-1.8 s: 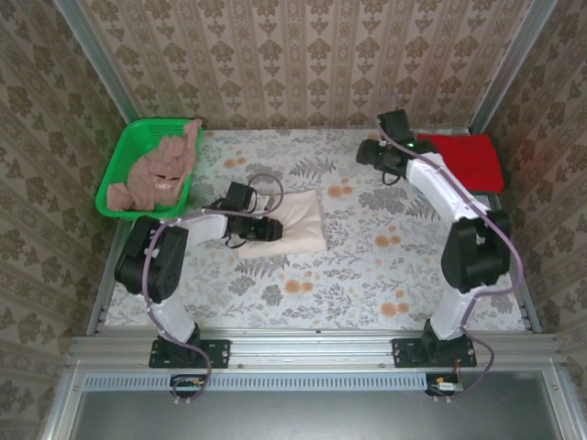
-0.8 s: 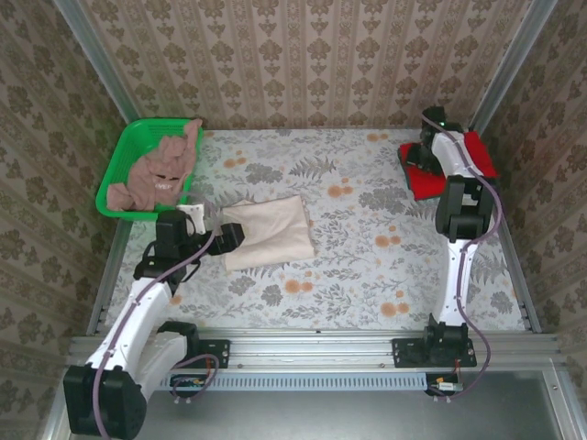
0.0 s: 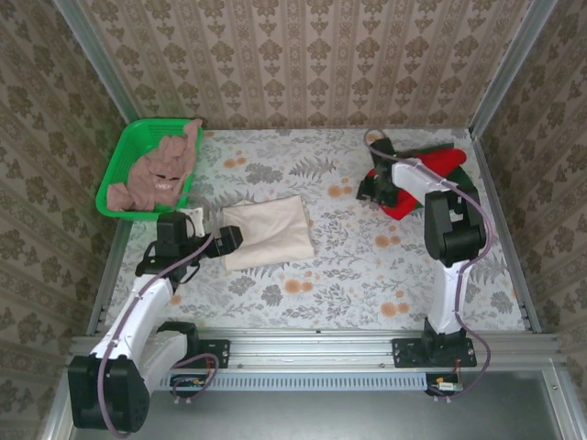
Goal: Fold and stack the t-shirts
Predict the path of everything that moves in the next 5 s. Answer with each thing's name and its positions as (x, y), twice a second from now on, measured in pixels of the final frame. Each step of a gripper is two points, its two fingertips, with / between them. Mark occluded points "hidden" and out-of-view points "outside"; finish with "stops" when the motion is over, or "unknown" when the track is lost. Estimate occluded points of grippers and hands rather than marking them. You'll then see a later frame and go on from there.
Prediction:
folded red t-shirt: (416, 180) (414, 183) (413, 183) (413, 183) (413, 183) (413, 183) (415, 182) (420, 183) (421, 183) (405, 193) (371, 215)
folded dark green t-shirt: (429, 179) (420, 184) (419, 185) (419, 185) (419, 185) (419, 185) (419, 185) (418, 185) (417, 185) (402, 195) (369, 216)
robot's right gripper: (364, 199)/(382, 204) (391, 183)/(410, 191) (399, 148)/(421, 156) (416, 158)/(438, 161) (424, 149)/(444, 153) (426, 151)/(432, 152) (435, 140)/(435, 140) (456, 154)/(457, 154) (441, 146)/(470, 158) (421, 166)/(444, 180) (375, 190)/(399, 205)

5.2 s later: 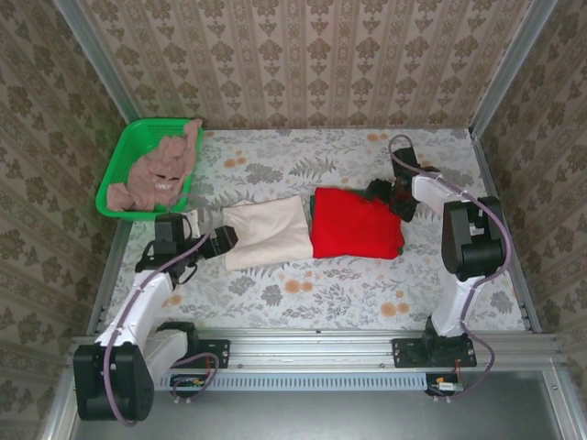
folded cream t-shirt: (268, 234) (268, 234) (268, 234) (257, 238) (249, 240) (246, 241) (246, 241) (246, 241) (248, 241) (278, 234) (327, 224)
robot's left gripper: (208, 243)/(233, 234) (217, 241)/(235, 232) (226, 242)/(232, 238) (205, 240)/(218, 231) (209, 250)/(221, 240) (214, 253)/(225, 244) (210, 253)/(224, 243) (196, 239)/(215, 230) (215, 244)/(219, 242) (237, 217)/(238, 217) (306, 195)/(307, 195)
robot's right gripper: (370, 199)/(396, 214) (312, 194)/(341, 195) (277, 224)/(298, 222) (260, 242)/(279, 240) (267, 240)/(290, 238) (274, 239)/(294, 239) (276, 237)/(281, 237) (279, 235)/(281, 235) (279, 235)/(281, 235) (285, 211)/(287, 211) (377, 190)/(379, 191)

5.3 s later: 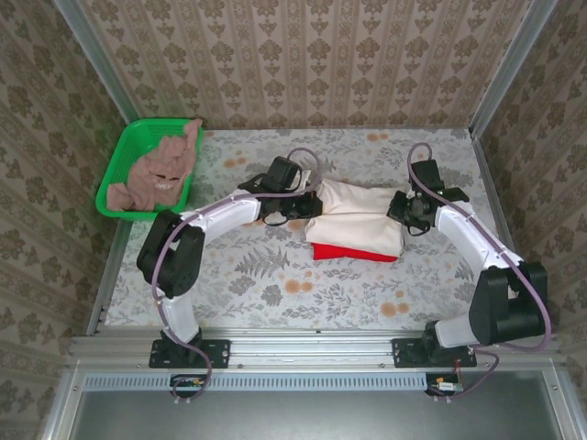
folded cream t-shirt: (356, 217) (356, 217) (358, 217) (357, 220) (357, 223) (358, 222) (369, 210) (405, 173) (430, 149) stops
folded red t-shirt: (357, 225) (357, 225) (357, 225) (357, 226) (357, 226) (357, 226) (368, 215) (404, 179) (429, 155) stops
folded dark green t-shirt: hidden hidden (356, 225) (356, 225) (356, 225) (356, 225) (366, 215) (402, 180) (426, 156) stops
robot's left gripper: (320, 211)/(321, 211) (307, 211)/(318, 210) (301, 229)/(317, 229) (320, 229)/(321, 229) (317, 244)/(321, 243) (302, 246)/(316, 244) (237, 230)/(264, 223) (228, 234)/(254, 225) (225, 235)/(250, 225) (222, 232)/(248, 224) (219, 237)/(245, 228)
robot's right gripper: (394, 213)/(396, 214) (393, 211)/(404, 217) (384, 218)/(401, 223) (384, 222)/(401, 228) (385, 223)/(403, 229) (348, 221)/(369, 223) (360, 210)/(389, 212) (409, 168)/(436, 171) (425, 149)/(452, 149) (430, 138)/(460, 140) (421, 162)/(442, 165)

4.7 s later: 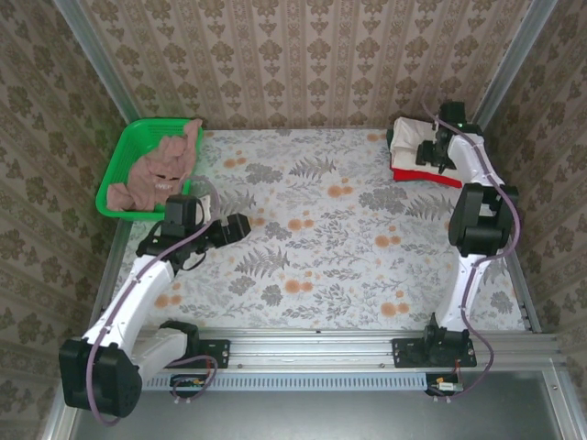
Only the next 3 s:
robot's left gripper: (221, 234)/(247, 225) (217, 237)/(243, 228) (166, 233)/(200, 223) (161, 242)/(194, 236) (165, 218)/(195, 213) (179, 211)/(210, 210) (177, 211)/(208, 210)
robot's right gripper: (424, 160)/(444, 162) (420, 151)/(449, 156) (401, 207)/(436, 211) (398, 216)/(431, 220) (396, 201)/(429, 202) stops

